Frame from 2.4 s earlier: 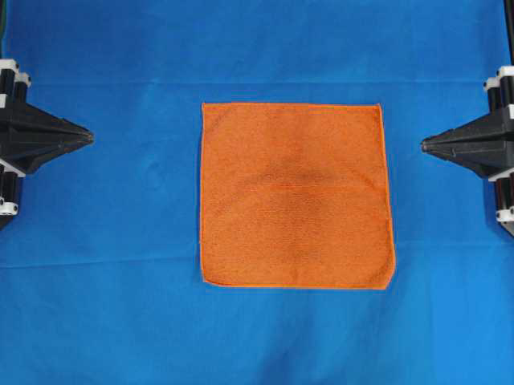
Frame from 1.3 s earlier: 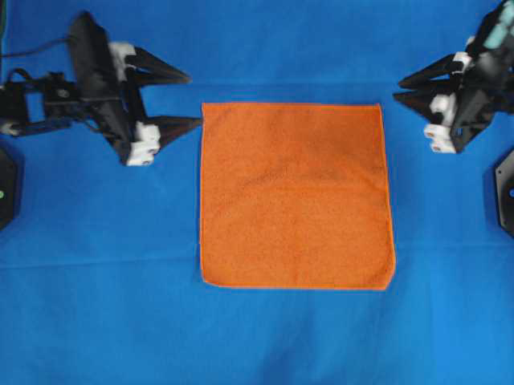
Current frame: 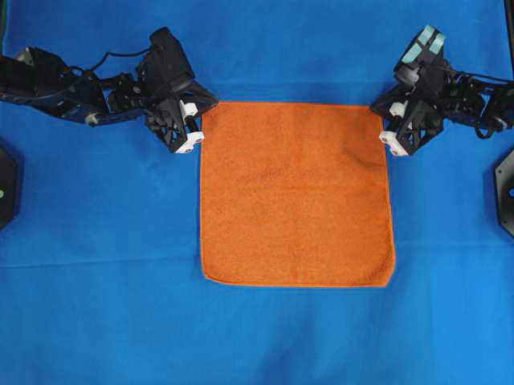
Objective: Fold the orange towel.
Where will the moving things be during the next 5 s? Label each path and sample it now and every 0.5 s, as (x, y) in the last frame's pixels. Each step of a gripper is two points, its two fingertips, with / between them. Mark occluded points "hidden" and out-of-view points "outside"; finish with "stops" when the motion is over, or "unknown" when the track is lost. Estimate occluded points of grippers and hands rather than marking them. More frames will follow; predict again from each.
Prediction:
orange towel: (296, 196) (296, 193) (296, 192) (296, 206) (297, 226) (299, 238) stops
robot's left gripper: (214, 102)/(217, 107) (215, 101)/(216, 105) (215, 93)/(217, 97) (219, 127)/(220, 131) (217, 216)/(217, 221) (212, 271)/(211, 276) (209, 270)/(208, 277) (216, 237)/(213, 275) (219, 195)/(218, 232) (216, 176)/(219, 209) (213, 179)/(215, 204)
robot's right gripper: (369, 112)/(376, 101) (369, 106)/(375, 95) (371, 101)/(378, 90) (376, 132)/(382, 120) (391, 210)/(392, 196) (399, 264)/(399, 250) (390, 270)/(390, 255) (391, 285)/(389, 240) (380, 223)/(387, 179) (376, 218)/(385, 177) (379, 211)/(385, 185)

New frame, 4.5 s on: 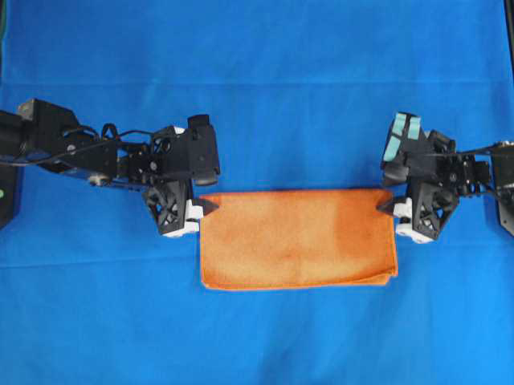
orange towel: (298, 239) (297, 237) (296, 235) (296, 213) (298, 188) (310, 171) (311, 161) (323, 158) (338, 161) (325, 165) (313, 170)
robot's left gripper: (216, 176)/(219, 209) (212, 180)/(215, 203) (212, 186)/(212, 190) (215, 172)/(216, 175) (213, 160)/(214, 164) (244, 209)/(243, 214) (293, 245)/(292, 249) (312, 247)/(311, 252) (386, 255)/(385, 260) (361, 252)/(360, 256) (287, 256)/(287, 260)
robot's right gripper: (376, 218)/(385, 177) (379, 210)/(385, 185) (380, 205)/(383, 191) (386, 192)/(389, 176) (399, 175)/(401, 158) (381, 134)/(387, 118) (335, 63)/(343, 48) (315, 52)/(322, 36) (372, 54)/(380, 39) (342, 61)/(350, 47) (285, 74)/(291, 60)

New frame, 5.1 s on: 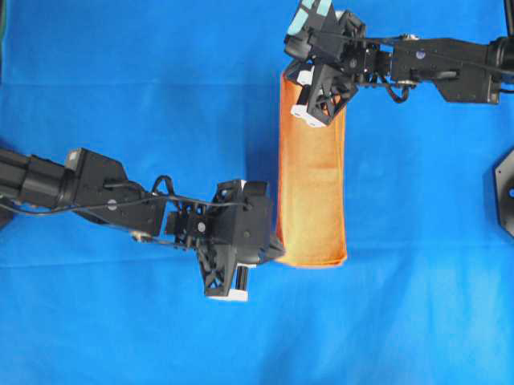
orange towel: (312, 170) (308, 171) (297, 172) (297, 172) (297, 172) (297, 172) (297, 172) (297, 172) (294, 167) (292, 160) (292, 148)
robot's left gripper: (282, 256)/(282, 259) (283, 249)/(279, 274) (267, 238)/(261, 280) (214, 200)/(208, 244) (166, 159)/(161, 206) (170, 149)/(168, 194) (226, 78)/(237, 121) (244, 66)/(259, 102) (258, 73)/(263, 85) (262, 77)/(263, 80) (261, 62)/(263, 65)
robot's right gripper: (284, 75)/(290, 61) (280, 82)/(289, 62) (285, 98)/(302, 57) (337, 115)/(354, 71) (381, 168)/(388, 117) (378, 157)/(388, 110) (351, 101)/(372, 62) (326, 106)/(346, 72) (329, 101)/(338, 87) (327, 97)/(334, 85) (327, 79)/(334, 66)

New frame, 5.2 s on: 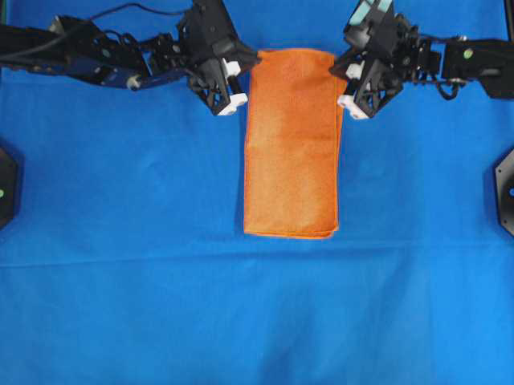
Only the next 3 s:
orange towel: (292, 144) (293, 166) (292, 186) (292, 192) stops
robot's left gripper: (261, 58)/(263, 61) (259, 102)/(260, 106) (251, 171)/(251, 174) (245, 199)/(245, 202) (249, 199)/(248, 202) (251, 179)/(247, 223) (229, 165)/(225, 210)
robot's right gripper: (328, 75)/(335, 62) (338, 116)/(343, 101) (337, 167)/(340, 151) (330, 206)/(332, 191) (329, 211)/(331, 192) (323, 228)/(327, 186) (348, 218)/(350, 169)

